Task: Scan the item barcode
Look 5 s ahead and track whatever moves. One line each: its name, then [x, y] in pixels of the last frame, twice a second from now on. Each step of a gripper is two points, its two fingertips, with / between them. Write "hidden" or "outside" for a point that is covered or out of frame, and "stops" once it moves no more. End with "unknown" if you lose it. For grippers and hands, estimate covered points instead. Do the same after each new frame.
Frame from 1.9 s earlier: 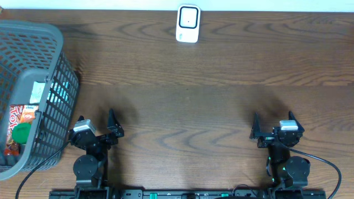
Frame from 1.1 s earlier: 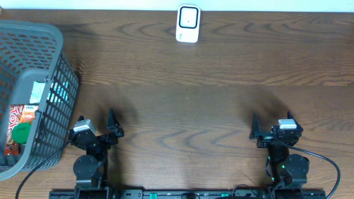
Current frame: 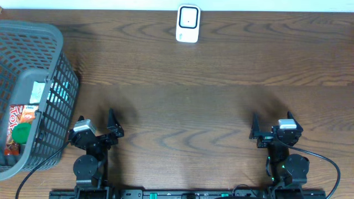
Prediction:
robot's left gripper: [83, 117]/[110, 110] [83, 117]/[110, 110] [82, 117]/[109, 110] [96, 116]/[123, 113] [98, 98]/[127, 99] [99, 93]/[128, 92] [6, 76]/[44, 56] outside outside/[20, 111] [6, 135]/[31, 114] [12, 141]/[35, 120]

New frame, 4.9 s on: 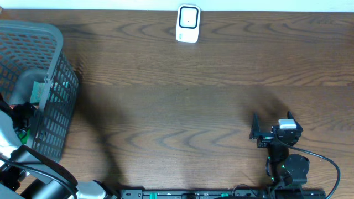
small white jar with green lid: [23, 133] hidden hidden hidden hidden hidden hidden [156, 99] stops
robot's left gripper: [12, 139]/[35, 118] [19, 150]/[38, 128] [26, 148]/[40, 131] outside/[5, 105] [29, 57]/[41, 42] [137, 73]/[154, 66] [149, 99]/[167, 99] [146, 102]/[167, 104] [137, 59]/[166, 63] outside/[15, 64] [7, 115]/[21, 88]

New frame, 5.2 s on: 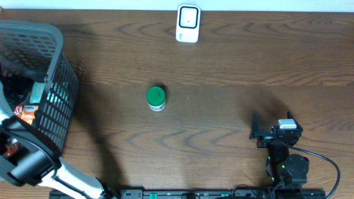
orange tissue pack: [29, 115] [29, 115] [29, 115] [26, 103] [23, 92] [20, 82] hidden [192, 100] stops
light teal wipes packet: [49, 92] [49, 92] [47, 95] [47, 97] [47, 99] stops
robot's left gripper: [15, 117]/[29, 92] [22, 121]/[33, 97] [25, 127]/[36, 104] [28, 126]/[37, 108] [16, 126]/[23, 107] [39, 66]/[48, 46] [165, 65]/[184, 59] [185, 100]/[202, 100] [180, 70]/[207, 76] [10, 73]/[36, 43] [25, 104]/[36, 76]

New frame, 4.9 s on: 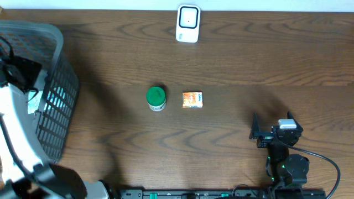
light teal wipes packet: [46, 100] [46, 100] [46, 100] [46, 100] [46, 100] [36, 90] [27, 77] [57, 51] [148, 54] [172, 67] [196, 80]
robot's left gripper: [18, 101]/[31, 72] [35, 118]/[44, 92] [36, 120]/[43, 96] [30, 107]/[37, 84] [46, 98]/[48, 94] [45, 101]/[46, 100] [11, 78]/[12, 77] [46, 52]/[47, 51] [144, 48]/[146, 47] [208, 73]/[209, 73] [215, 78]/[216, 79]

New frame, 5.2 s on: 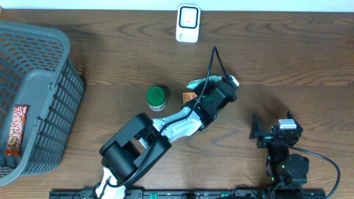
light teal wipes packet: [205, 85] [214, 92] [222, 99] stops
robot's left gripper: [212, 81]/[213, 82] [229, 94]/[232, 100] [217, 68]/[230, 86] [84, 34]/[125, 34] outside/[20, 62] outside/[21, 92] [2, 125]/[30, 113] [2, 126]/[30, 114] [21, 125]/[22, 125] [15, 96]/[16, 96] [13, 89]/[14, 89]

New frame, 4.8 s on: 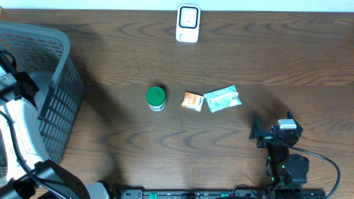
robot's left gripper: [12, 89]/[13, 89] [1, 85]/[2, 84] outside [9, 106]/[35, 87] [33, 119]/[55, 103] [45, 116]/[53, 110] [33, 105]/[37, 102] outside/[1, 69] [25, 120]/[49, 102] [36, 122]/[56, 107] [46, 118]/[47, 117]

